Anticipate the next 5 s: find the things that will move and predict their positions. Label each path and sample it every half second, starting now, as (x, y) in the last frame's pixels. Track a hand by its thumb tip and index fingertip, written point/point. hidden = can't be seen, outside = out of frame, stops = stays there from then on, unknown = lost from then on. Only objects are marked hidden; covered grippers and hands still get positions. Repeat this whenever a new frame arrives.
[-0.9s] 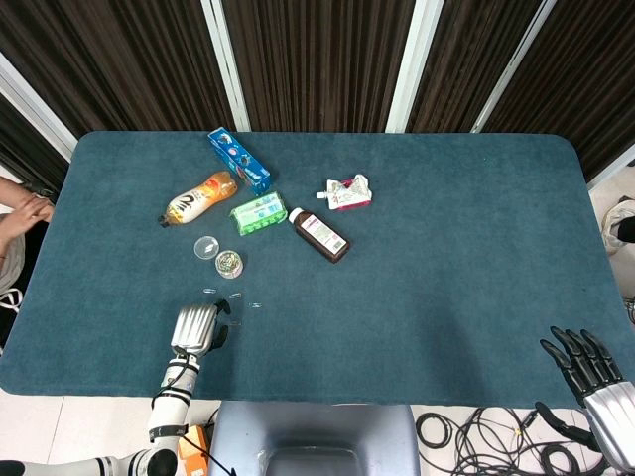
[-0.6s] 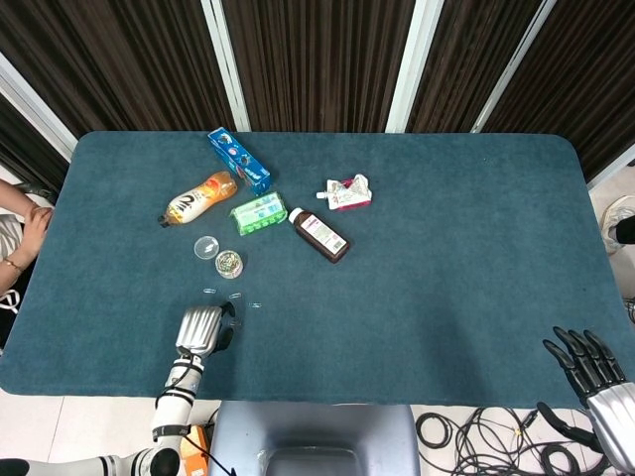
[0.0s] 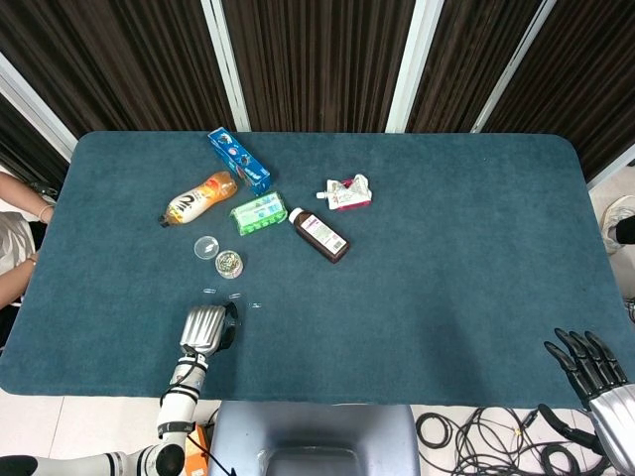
left robot hand: (234, 325)/(236, 318) (236, 325)/(238, 321) (236, 326)/(238, 322) (232, 326)/(233, 321) (216, 307)/(216, 302) (218, 275)/(218, 270) (222, 266)/(221, 261) (226, 268)/(224, 261) (224, 284)/(220, 264) (204, 311)/(202, 291) (196, 323)/(197, 309)
right robot hand: (540, 406)/(546, 343) (540, 406)/(545, 343) (539, 407)/(544, 344) (539, 407)/(544, 344) (547, 404)/(557, 342) (554, 404)/(568, 341) (556, 404)/(570, 342) (553, 405)/(566, 342) (551, 405)/(561, 341) (546, 405)/(554, 342) (544, 405)/(551, 343)

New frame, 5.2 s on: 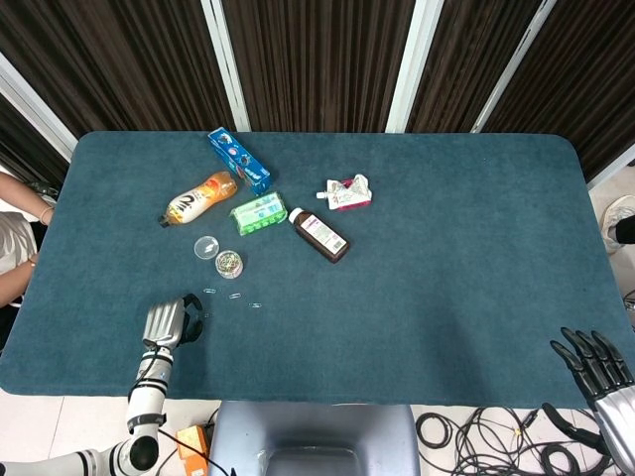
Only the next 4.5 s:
small paper clip: (202, 316) (202, 316) (203, 316) (203, 317) (202, 317) (202, 302) (208, 262) (216, 258) hidden hidden
left robot hand: (200, 321)/(201, 309) (201, 321)/(202, 312) (204, 318)/(204, 313) (204, 319)/(204, 315) (202, 320)/(201, 316) (201, 304)/(200, 300) (208, 264)/(207, 260) (218, 260)/(217, 255) (225, 263)/(223, 257) (231, 265)/(231, 252)
right robot hand: (544, 405)/(552, 342) (543, 405)/(550, 343) (543, 405)/(550, 342) (543, 406)/(551, 343) (543, 406)/(550, 343) (543, 405)/(551, 343) (547, 402)/(556, 340) (552, 402)/(564, 339) stops

